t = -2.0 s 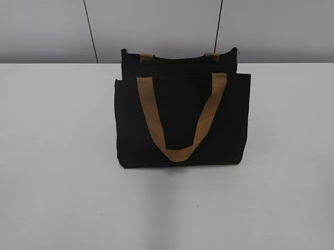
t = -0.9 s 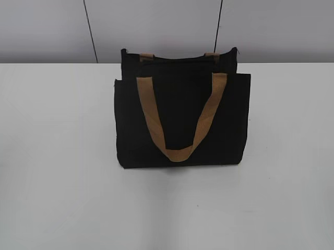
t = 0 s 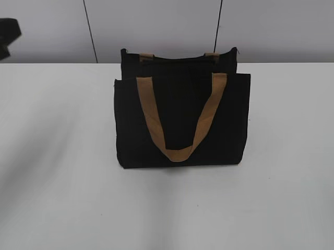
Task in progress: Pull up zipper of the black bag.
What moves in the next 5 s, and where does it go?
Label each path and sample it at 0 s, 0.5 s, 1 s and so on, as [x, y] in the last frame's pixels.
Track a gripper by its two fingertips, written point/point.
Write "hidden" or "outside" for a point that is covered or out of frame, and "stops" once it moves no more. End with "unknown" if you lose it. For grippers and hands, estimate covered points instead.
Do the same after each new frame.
metal zipper pull with ring: hidden hidden hidden hidden hidden hidden hidden hidden hidden [108, 66] [137, 61]
robot's left gripper: [3, 27]/[17, 28] [69, 76]/[80, 80] [100, 111]/[108, 116] [112, 123]/[121, 129] [122, 118]/[131, 125] [125, 118]/[133, 125] [129, 118]/[136, 124] [128, 116]/[132, 119] [126, 109]/[126, 109] [104, 78]/[105, 78] [108, 44]/[109, 44]

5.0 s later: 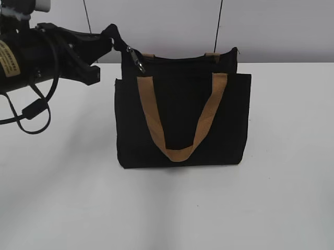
metal zipper pull with ring: [137, 60] [136, 62] [136, 60] [136, 58] [136, 58] [136, 56] [136, 56] [135, 57] [131, 63] [132, 69] [136, 70]
robot's left gripper: [107, 44]/[107, 44] [109, 43]/[109, 43] [112, 31]/[112, 31] [112, 29]/[112, 29] [112, 29]/[113, 29] [113, 26]/[113, 26] [113, 25]/[113, 25] [111, 30]/[112, 30] [96, 67]/[96, 67] [85, 85]/[85, 86] [79, 94]/[79, 94]
robot's right gripper: outside outside [331, 168]/outside [224, 109]/[237, 92] [148, 78]/[160, 64] [133, 76]/[146, 66] [134, 65]/[142, 60] [138, 62]/[138, 62] [139, 61]/[139, 61] [142, 66]/[142, 66] [143, 66]/[143, 66]

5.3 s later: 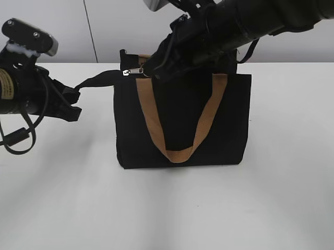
metal zipper pull with ring: [138, 71] [164, 59] [211, 60] [226, 62] [226, 65] [226, 68] stops
robot's left gripper: [76, 97]/[77, 97] [76, 97]/[77, 97] [76, 98]/[76, 98] [76, 98]/[76, 98] [61, 91]/[74, 94] [17, 108]/[36, 109] outside outside outside stops
robot's right gripper: [147, 68]/[147, 68] [174, 52]/[174, 52] [218, 55]/[218, 55] [234, 59]/[234, 59] [231, 54]/[243, 51] [253, 78]/[267, 73] [303, 102]/[318, 92] outside outside stops

